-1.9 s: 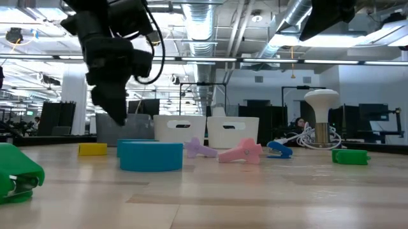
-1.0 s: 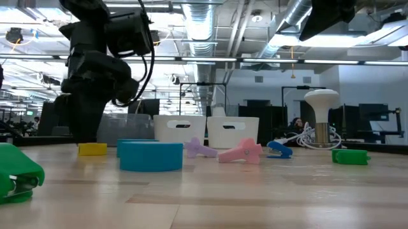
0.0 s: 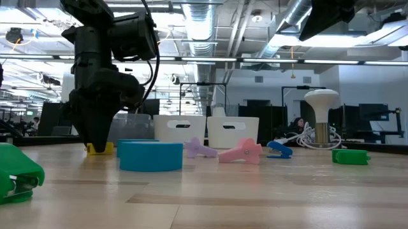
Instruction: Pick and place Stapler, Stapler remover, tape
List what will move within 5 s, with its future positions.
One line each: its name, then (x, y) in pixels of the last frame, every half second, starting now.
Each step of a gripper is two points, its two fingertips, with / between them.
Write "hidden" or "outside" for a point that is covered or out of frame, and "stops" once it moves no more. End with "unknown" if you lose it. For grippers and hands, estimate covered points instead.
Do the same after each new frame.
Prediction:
small yellow stapler: (100, 149) (104, 138) (118, 117) (131, 97) (130, 92) (124, 106) hidden (120, 141) stops
robot's left gripper: (88, 160)/(94, 159) (104, 140)/(106, 139) (112, 128)/(115, 126) (132, 97)/(135, 94) (131, 96)/(133, 95) (124, 113)/(127, 112) (119, 130)/(126, 130) (128, 114)/(133, 113) (139, 78)/(139, 77) (143, 27)/(143, 27) (141, 50)/(140, 50)

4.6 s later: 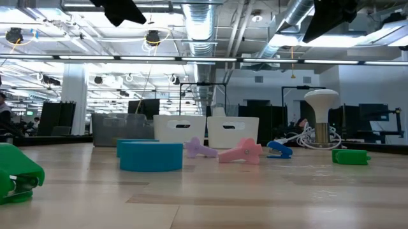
blue tape roll: (138, 149) (138, 149) (138, 149) (138, 148) (139, 146) (141, 148) (146, 138) (172, 70) (198, 2) stops
robot's left gripper: (144, 22)/(144, 22) (141, 59)/(140, 59) (148, 99)/(139, 99) (150, 117)/(141, 117) (151, 142)/(142, 144) (153, 156)/(147, 157) (157, 143)/(157, 143) (193, 43)/(193, 42) (202, 12)/(203, 11) outside outside
robot's right gripper: (304, 42)/(304, 42) (305, 42)/(305, 42) (305, 42)/(305, 42) (305, 42)/(305, 42) (305, 42)/(305, 42) (306, 43)/(306, 43) (306, 43)/(306, 43) (284, 14)/(284, 14) outside outside outside

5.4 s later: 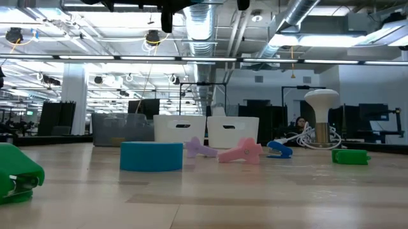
blue tape roll: (197, 0) (197, 0) (197, 0) (197, 0) (196, 0) (196, 0) (197, 0) (197, 0) (201, 1) (219, 20) (228, 65)
robot's left gripper: outside (203, 1)/outside outside (203, 4)/(204, 3) (203, 3)/(203, 2) (203, 2)/(203, 1) (203, 2)/(203, 1) (203, 1)/outside (201, 9)/outside (191, 21)/(193, 9) outside
robot's right gripper: outside outside outside/(207, 2) outside outside outside outside outside outside (218, 4)/(218, 6) (224, 55)/(225, 56)

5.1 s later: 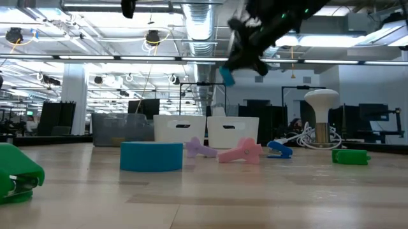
blue tape roll: (227, 76) (233, 120) (235, 128) hidden hidden hidden hidden hidden hidden hidden hidden
robot's right gripper: (223, 68)/(224, 69) (226, 113)/(227, 114) (232, 124)/(233, 124) (215, 106)/(223, 113) (201, 9)/(203, 19) outside outside (316, 18)/(313, 25) (331, 62)/(322, 65) (355, 94)/(347, 98) (365, 145)/(353, 144)

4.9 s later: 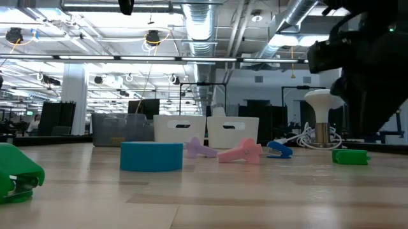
small green stapler: (351, 156) (351, 156) (334, 140) (289, 94) (246, 66) (228, 73) (194, 78) (160, 82) (143, 90) (138, 101) (124, 141)
robot's right gripper: (366, 137)/(355, 138) (367, 168)/(355, 164) (350, 150)/(348, 149) (293, 95)/(293, 97) (250, 65)/(251, 67) (231, 75)/(232, 77) (187, 72)/(189, 74) (155, 79)/(156, 81) (141, 99)/(143, 101) (140, 101)/(142, 104) (136, 97)/(142, 104)

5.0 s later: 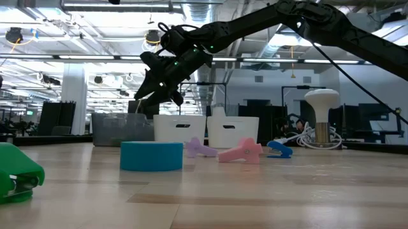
robot's left gripper: outside outside outside outside outside outside outside (173, 4)/outside (176, 0)/outside (193, 54)/(193, 48) (193, 61)/(193, 53)
robot's right gripper: (136, 97)/(142, 104) (157, 86)/(159, 91) (159, 70)/(160, 72) (159, 60)/(159, 60) (181, 16)/(181, 16) (210, 7)/(210, 7) outside outside (275, 1)/(275, 1) (279, 41)/(279, 41) (280, 48)/(280, 48)

